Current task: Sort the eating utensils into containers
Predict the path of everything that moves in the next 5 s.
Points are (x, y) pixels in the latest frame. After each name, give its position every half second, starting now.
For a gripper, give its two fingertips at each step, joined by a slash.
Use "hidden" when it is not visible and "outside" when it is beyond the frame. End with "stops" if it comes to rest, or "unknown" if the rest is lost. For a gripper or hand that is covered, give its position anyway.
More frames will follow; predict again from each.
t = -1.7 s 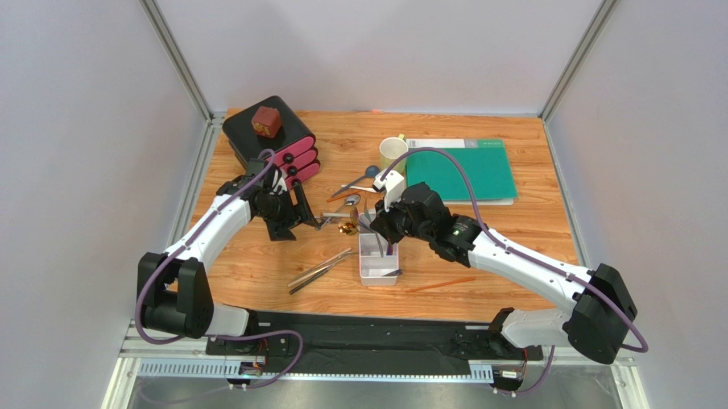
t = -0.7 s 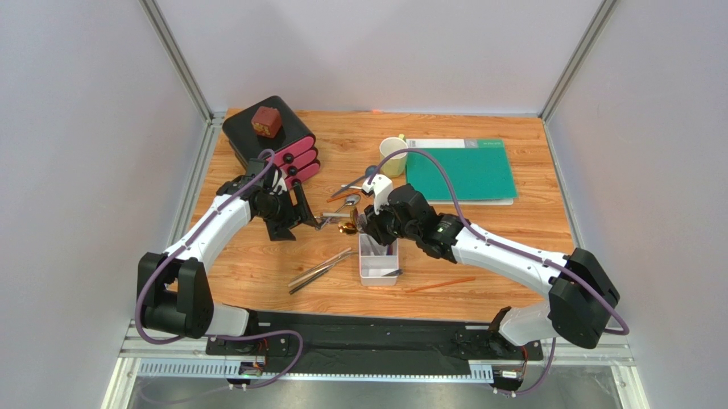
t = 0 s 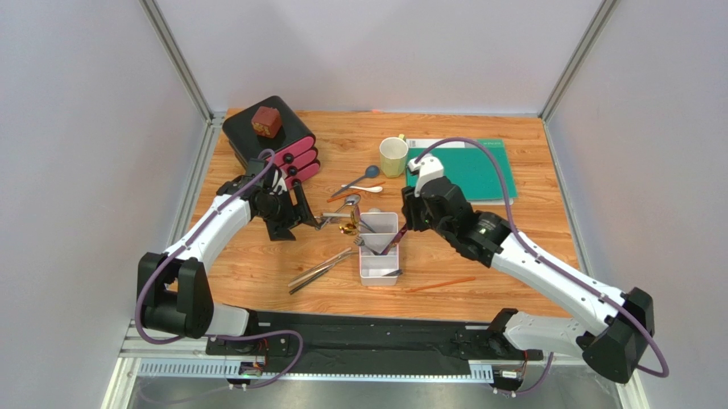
robot's left gripper: (295, 237)/(317, 225) (296, 239)/(318, 227) (294, 239)/(316, 227) (291, 237)/(313, 225) (291, 234)/(313, 223) (291, 204)/(315, 197) (318, 181)/(341, 185) (327, 175)/(348, 181) (344, 185)/(364, 194) (350, 190)/(367, 197) (353, 189)/(369, 195)
robot's right gripper: (404, 211)/(415, 207) (430, 218)/(442, 216) (448, 232)/(460, 232) (446, 246)/(458, 247) (447, 253)/(459, 257) (444, 239)/(459, 246) (438, 240)/(452, 246) (445, 230)/(458, 237) stops

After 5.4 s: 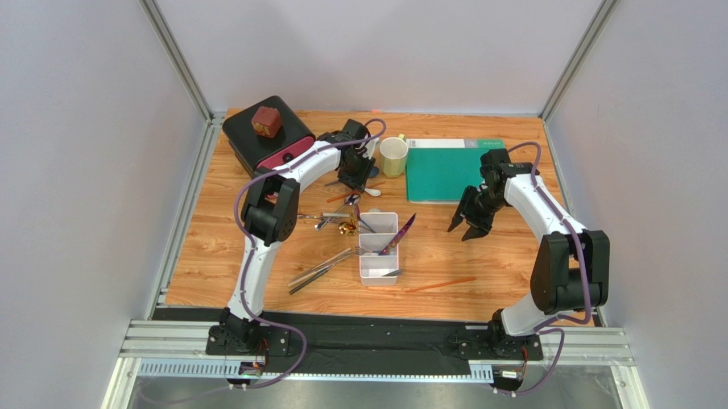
orange chopstick: (346, 194) (344, 197) (342, 201) (337, 201) (330, 196) (328, 194) (328, 194) (331, 195) (340, 199) (339, 195) (339, 178)
small white spoon: (363, 189) (362, 191) (362, 196) (371, 206) stops
silver spoon: (339, 211) (340, 214) (340, 220) (338, 226) stops
robot's left gripper: (356, 189)/(364, 192) (355, 197)/(355, 197) (348, 200)/(348, 200) (339, 196)/(339, 196) (330, 174)/(330, 174) (330, 189)/(335, 191) (326, 191)/(331, 193) (332, 194)/(332, 194) (341, 200)/(341, 200) (337, 199)/(337, 199) (341, 176)/(341, 176)

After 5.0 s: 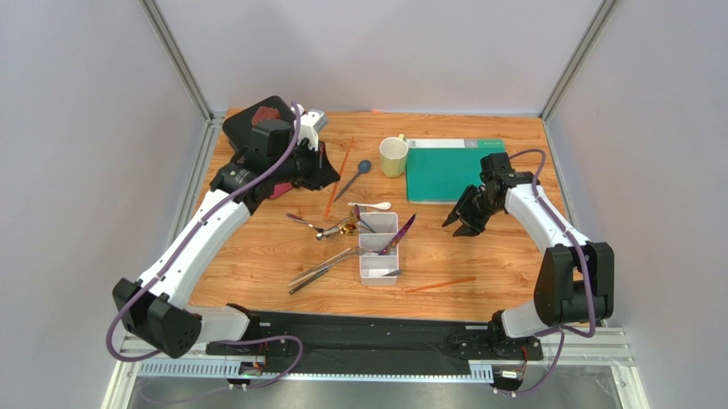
orange chopstick: (338, 178) (361, 191) (375, 215) (384, 222) (393, 222) (393, 237) (392, 247) (394, 250) (394, 251) (395, 256) (393, 269)
robot's left gripper: (340, 177)/(340, 177) (365, 183)/(365, 183) (373, 217)/(373, 217) (382, 220)/(382, 220) (391, 224)/(391, 224) (391, 239)/(391, 239) (391, 249)/(391, 249) (393, 253)/(393, 253) (392, 254)/(393, 255) stops
robot's right gripper: (444, 226)/(454, 234) (443, 226)/(452, 234) (440, 226)/(449, 233) (439, 227)/(448, 234) (438, 228)/(447, 236) (438, 231)/(447, 239) (438, 234)/(447, 241) stops

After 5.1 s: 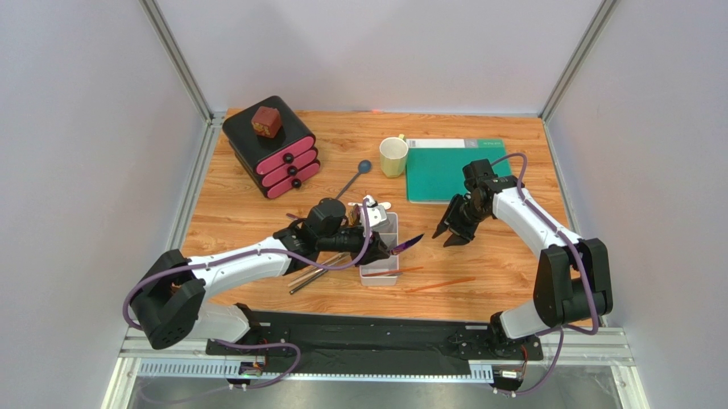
slim metal spoon with purple tint: (306, 224) (306, 224) (306, 224) (306, 224) (306, 224) (306, 224) (310, 224) (325, 227) (332, 228) stops
robot's left gripper: (387, 249)/(390, 256) (364, 191)/(371, 198) (318, 175)/(331, 179) (326, 205)/(337, 208) (335, 215)/(345, 219) (340, 224)/(348, 228) (343, 227)/(350, 229) (355, 228)/(357, 229) stops
robot's right gripper: (435, 237)/(444, 244) (435, 237)/(444, 244) (435, 240)/(445, 247) (446, 239)/(458, 248) stops

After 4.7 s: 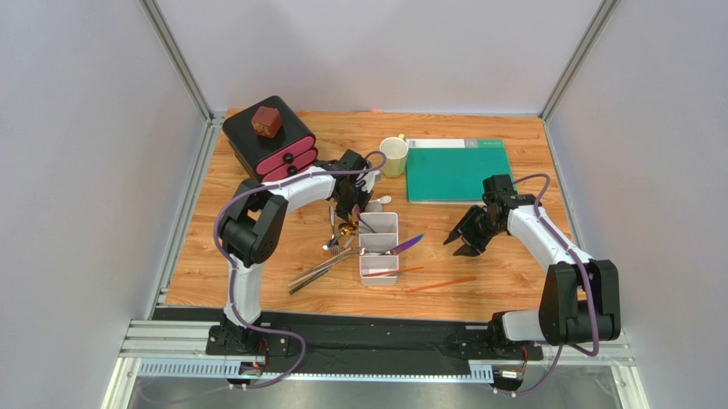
robot's left gripper: (360, 228)/(360, 228) (358, 230)/(358, 230) (358, 231)/(359, 231) (357, 226)/(359, 227) (338, 212)/(339, 212) (328, 181)/(329, 181) (314, 186)/(316, 186) stops
robot's right gripper: (446, 243)/(454, 252) (445, 242)/(454, 251) (445, 241)/(454, 250) (444, 238)/(453, 248) (449, 252)/(459, 262) (451, 280)/(461, 292) (451, 275)/(460, 286) (447, 275)/(454, 284) (448, 281)/(455, 289) (451, 291)/(451, 291) (463, 266)/(463, 266)

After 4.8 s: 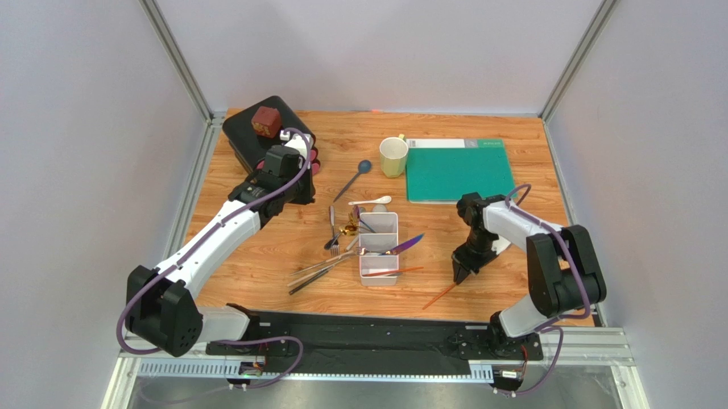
orange chopstick: (449, 289) (453, 247) (434, 234) (409, 235) (396, 236) (393, 246) (391, 255) stops
robot's left gripper: (312, 190)/(313, 190) (313, 191)/(314, 191) (315, 192)/(316, 192) (315, 196)/(316, 196) (314, 196)/(315, 196) (313, 199)/(314, 199) (313, 198)/(314, 198) (313, 197)/(314, 198) (313, 197)/(314, 198) (312, 204)/(313, 204) (312, 206)/(313, 206)
robot's right gripper: (458, 282)/(458, 282) (471, 233)/(471, 233) (447, 220)/(447, 220) (418, 217)/(418, 217) (406, 220)/(406, 220) (399, 229)/(399, 229) (401, 242)/(401, 242) (398, 248)/(400, 249) (401, 252)/(412, 254) (429, 216)/(445, 222) (402, 224)/(402, 224)

